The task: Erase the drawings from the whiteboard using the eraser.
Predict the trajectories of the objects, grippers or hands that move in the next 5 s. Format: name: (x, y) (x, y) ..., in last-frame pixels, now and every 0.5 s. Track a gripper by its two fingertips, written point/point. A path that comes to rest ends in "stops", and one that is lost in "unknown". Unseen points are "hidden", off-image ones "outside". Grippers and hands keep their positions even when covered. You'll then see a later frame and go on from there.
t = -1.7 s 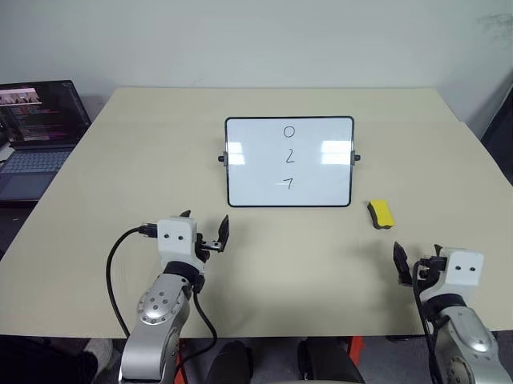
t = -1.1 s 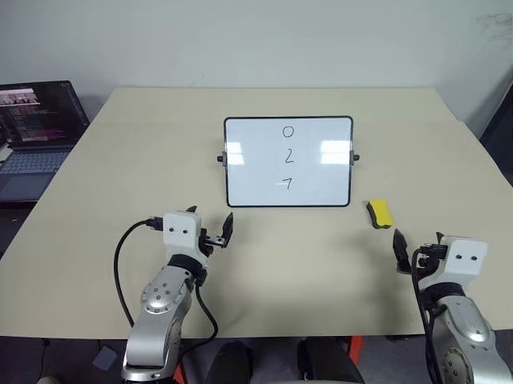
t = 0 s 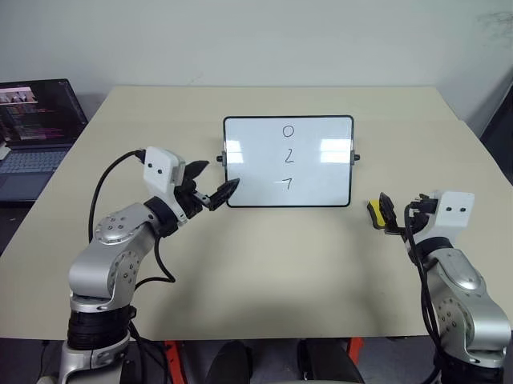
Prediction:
left gripper: (209, 162)/(240, 178) (234, 182)/(257, 207) (256, 206)/(270, 238) (254, 206)/(269, 239) (253, 206)/(268, 239) (253, 205)/(267, 239) (252, 204)/(267, 237) stops
right gripper: (382, 192)/(420, 194) (370, 202)/(404, 198) (360, 209)/(390, 201) (363, 208)/(393, 201) (365, 207)/(394, 201) (368, 205)/(394, 200) (372, 202)/(393, 198) (371, 201)/(391, 198) (370, 201)/(389, 199) (366, 202)/(386, 199) (357, 202)/(380, 199)

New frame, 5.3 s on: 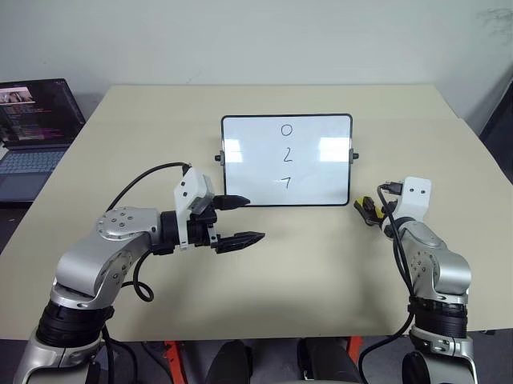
yellow and black eraser: (370, 211) (370, 211) (370, 210) (369, 210) (368, 210) (367, 210) (367, 210) (369, 207) (376, 188) (368, 138) (333, 117)
left gripper: (251, 202)/(265, 234) (251, 202)/(265, 234) (251, 202)/(265, 234) (251, 201)/(266, 234) (252, 201)/(266, 234) (252, 201)/(266, 234) (252, 201)/(266, 234) (252, 200)/(266, 234) (248, 197)/(264, 230) (236, 186)/(256, 216) (226, 168)/(251, 194)
right gripper: (354, 203)/(378, 198) (353, 203)/(377, 197) (350, 193)/(383, 190) (350, 198)/(381, 195) (350, 204)/(379, 200) (348, 205)/(377, 201) (350, 205)/(377, 202) (356, 200)/(377, 199) (363, 182)/(384, 181) (354, 134)/(377, 132) (319, 111)/(342, 110)

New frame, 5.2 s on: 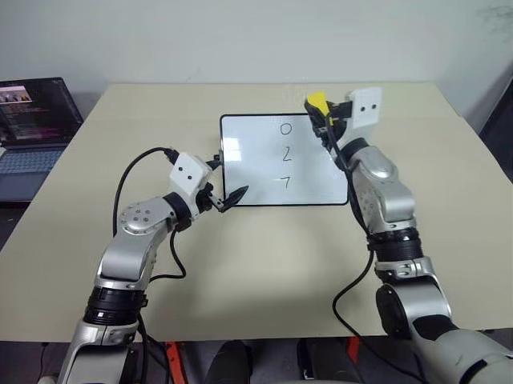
yellow and black eraser: (319, 108) (301, 98) (296, 95) (294, 96) (293, 102) (297, 105) (302, 109) (295, 120) (290, 130) (293, 136) (297, 135)
left gripper: (222, 162)/(248, 186) (239, 166)/(263, 191) (243, 163)/(267, 188) (243, 157)/(267, 182) (246, 146)/(271, 172) (246, 143)/(271, 168) (246, 142)/(271, 167) (243, 137)/(269, 164) stops
right gripper: (305, 102)/(328, 101) (286, 93)/(310, 91) (282, 90)/(305, 88) (280, 92)/(303, 89) (279, 99)/(302, 95) (284, 103)/(305, 98) (290, 107)/(310, 102) (284, 119)/(303, 113) (279, 129)/(298, 124) (282, 135)/(301, 129) (285, 135)/(305, 128)

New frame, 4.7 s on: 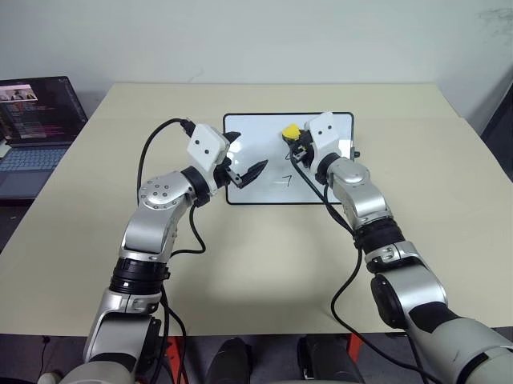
yellow and black eraser: (294, 137) (298, 134) (305, 125) (291, 128) (288, 132) (298, 131) (305, 140) (311, 149) (317, 157) (316, 155) (298, 145)
left gripper: (241, 133)/(269, 160) (242, 135)/(269, 161) (246, 136)/(273, 162) (247, 136)/(273, 162) (247, 136)/(273, 163) (246, 137)/(273, 163) (245, 143)/(271, 169) (244, 148)/(269, 175) (243, 153)/(269, 179) stops
right gripper: (283, 136)/(302, 130) (287, 134)/(306, 127) (294, 124)/(313, 118) (279, 127)/(299, 120) (277, 131)/(296, 125) (287, 131)/(306, 125) (294, 140)/(313, 134) (300, 148)/(320, 143) (305, 155)/(325, 150) (304, 154)/(324, 148) (286, 143)/(306, 138)

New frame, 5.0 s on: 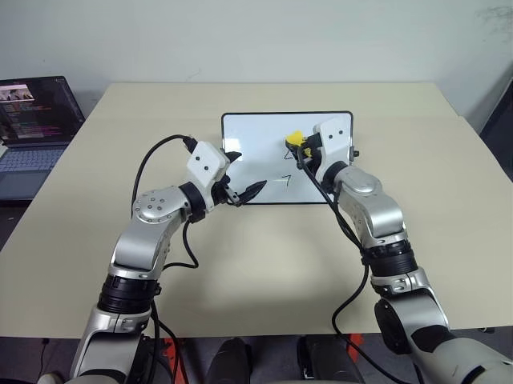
yellow and black eraser: (298, 145) (277, 133) (267, 143) (279, 147) (297, 153) (307, 159) (293, 139) (289, 151) (287, 160) (307, 162) (297, 158)
right gripper: (286, 143)/(306, 138) (263, 132)/(285, 126) (255, 144)/(274, 137) (268, 149)/(285, 139) (286, 156)/(304, 146) (296, 161)/(314, 151) (280, 140)/(301, 130) (277, 153)/(295, 142) (277, 163)/(293, 151) (297, 166)/(313, 154) (285, 158)/(305, 148)

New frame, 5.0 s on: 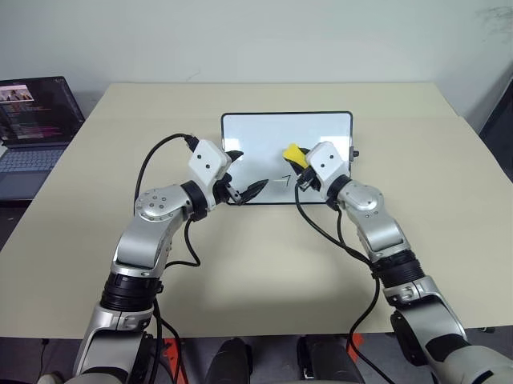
yellow and black eraser: (297, 158) (282, 157) (289, 160) (305, 166) (322, 171) (329, 172) (326, 174) (312, 162) (290, 155) (276, 168) (283, 177)
left gripper: (244, 153)/(269, 179) (244, 152)/(268, 179) (243, 156)/(268, 182) (244, 162)/(269, 189) (245, 169)/(270, 195) (241, 182)/(267, 207) (232, 182)/(259, 205) (234, 180)/(260, 204) (237, 179)/(263, 203) (238, 176)/(264, 199) (238, 175)/(265, 198)
right gripper: (285, 158)/(305, 148) (272, 160)/(289, 148) (278, 163)/(295, 152) (293, 168)/(312, 158) (309, 172)/(329, 164) (316, 172)/(337, 166) (313, 173)/(334, 166) (298, 161)/(320, 154) (275, 154)/(297, 146) (264, 170)/(283, 160) (273, 180)/(290, 168)

